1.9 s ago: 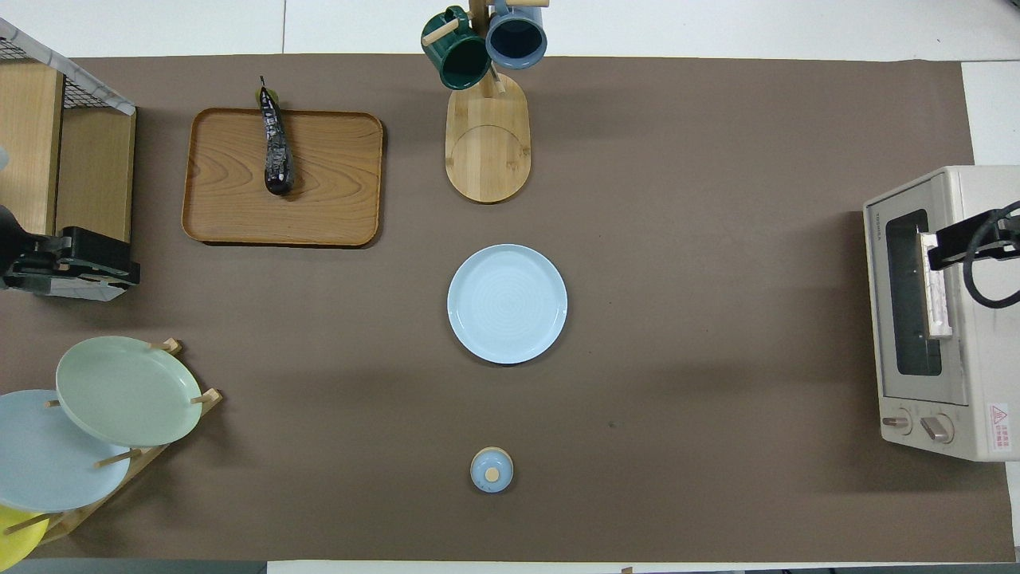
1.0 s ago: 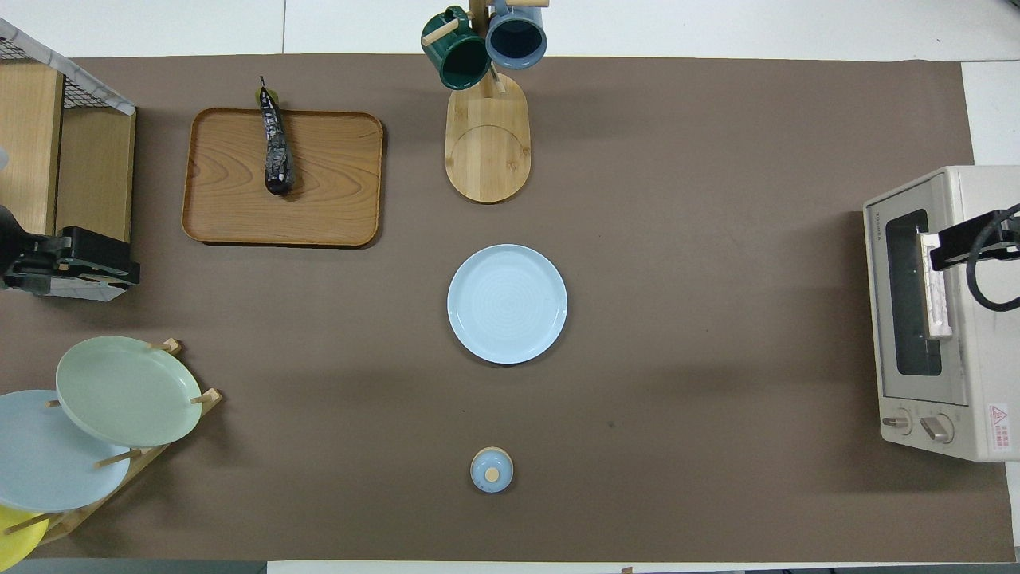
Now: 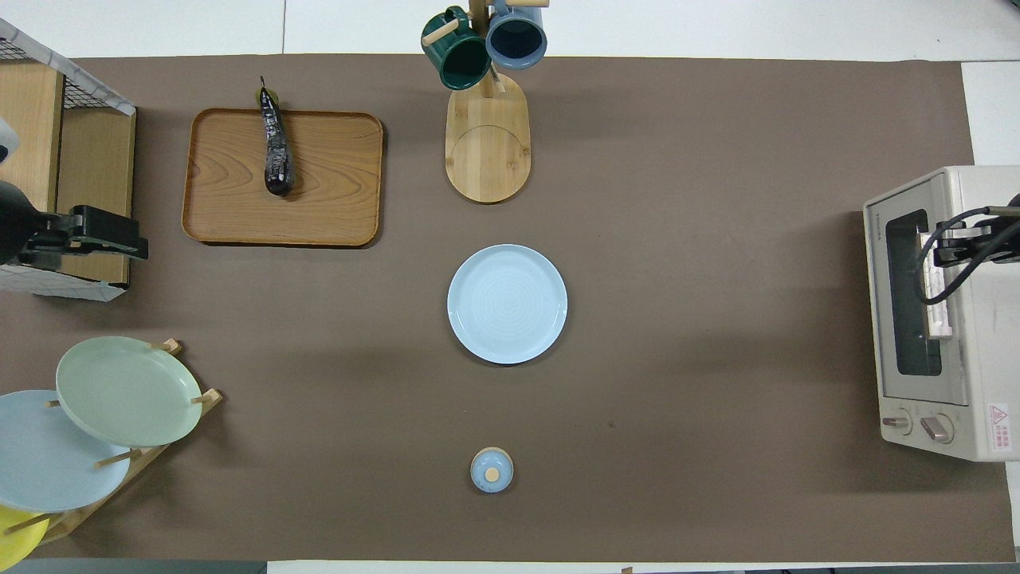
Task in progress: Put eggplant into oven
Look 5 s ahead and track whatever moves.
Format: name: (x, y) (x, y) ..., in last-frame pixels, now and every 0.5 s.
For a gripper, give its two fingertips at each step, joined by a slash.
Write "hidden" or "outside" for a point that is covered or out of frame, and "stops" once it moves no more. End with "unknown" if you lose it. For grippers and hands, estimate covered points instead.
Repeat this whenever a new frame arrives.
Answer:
dark purple eggplant: (276, 147) (276, 147) (276, 147) (276, 147) (276, 147) (276, 147) (277, 142) (319, 177) (439, 247) (505, 288) (512, 298)
oven door with glass window: (916, 292) (916, 292) (911, 292) (893, 292) (851, 295) (832, 298) stops
robot's left gripper: (137, 246)/(55, 256) (185, 208)/(114, 218) (229, 175)/(169, 187) (273, 172)/(218, 182) (301, 170)/(249, 180) (310, 178)/(258, 185) (297, 180)/(274, 183) (300, 200)/(274, 203) (465, 302)/(437, 304) (527, 341)/(501, 341) (530, 336)/(501, 336)
robot's right gripper: (943, 258)/(942, 258) (953, 265)/(952, 265) (937, 272)/(936, 272) (900, 275)/(899, 275) (803, 269)/(803, 269) (771, 275)/(770, 275) (766, 276)/(765, 276) (762, 280)/(762, 280) (760, 273)/(759, 273) (747, 255)/(731, 255) (765, 255)/(737, 256)

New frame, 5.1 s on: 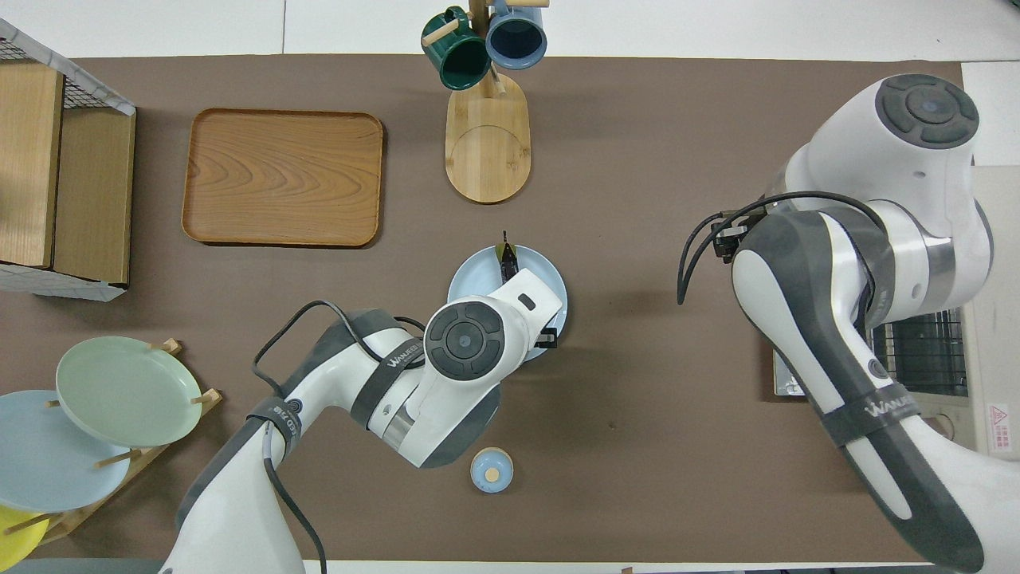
dark purple eggplant: (512, 300) (512, 300) hidden (512, 300) (512, 300) (513, 299) (538, 297) (597, 293) hidden hidden hidden
light blue plate: (507, 303) (507, 303) (507, 303) (507, 303) (507, 303) (508, 303) (534, 301) (594, 298) hidden hidden hidden
robot's left gripper: (531, 332)/(492, 333) (419, 273)/(354, 278) (228, 221)/(157, 231) (164, 272)/(86, 277) (161, 296)/(82, 300) (122, 260)/(37, 266) stops
robot's right gripper: (754, 254)/(725, 256) (651, 257)/(621, 256) (477, 309)/(444, 307) (468, 312)/(432, 316) (472, 314)/(447, 318) (476, 325)/(453, 329) (463, 335)/(458, 336) (499, 324)/(497, 325) (687, 286)/(685, 286) (807, 281)/(805, 281) (841, 287)/(839, 287)

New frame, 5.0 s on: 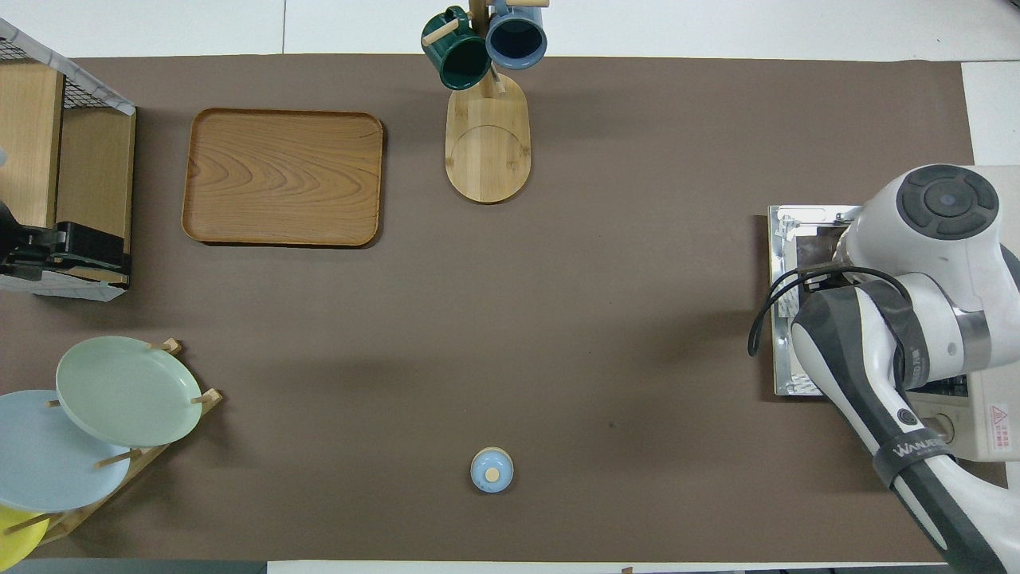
oven door with glass window: (826, 300) (826, 300) (826, 300) (826, 300) (826, 300) (827, 300) (843, 297) (896, 292) (916, 292) stops
robot's right gripper: (841, 287)/(839, 287) (857, 286)/(839, 289) (800, 265)/(800, 266) (759, 278)/(758, 278) (752, 285)/(752, 285) (763, 284)/(763, 284) (801, 272)/(800, 272) (883, 264)/(882, 264) (931, 262)/(931, 263) (953, 250)/(949, 251) (985, 246)/(920, 257)

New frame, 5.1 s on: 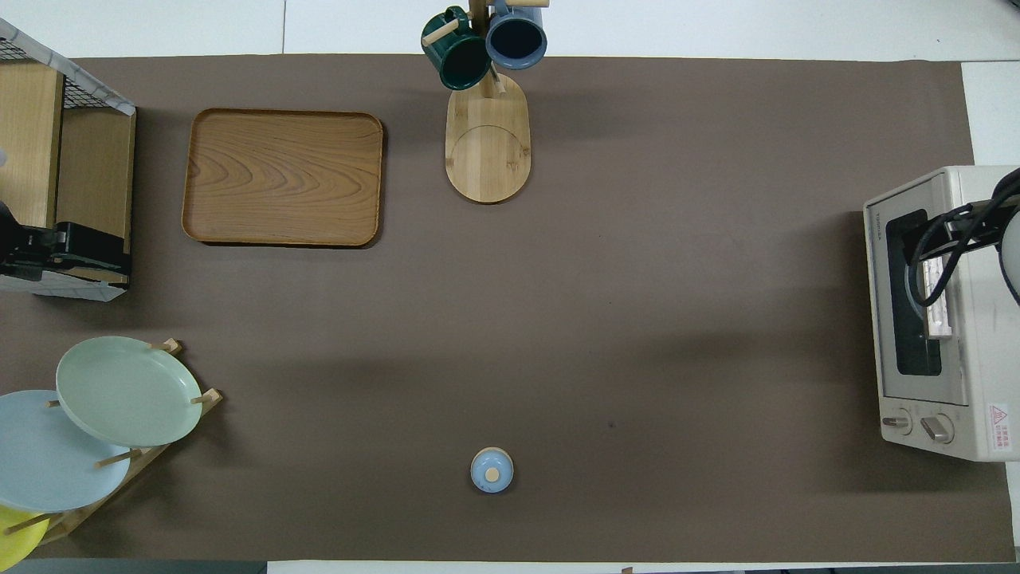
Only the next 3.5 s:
robot's right gripper: (994, 243)/(914, 256) (995, 244)/(907, 258) (1000, 246)/(912, 254) (1010, 247)/(921, 253) (1004, 246)/(915, 253) (1016, 248)/(926, 253) (1005, 248)/(917, 254) (989, 253)/(903, 256)

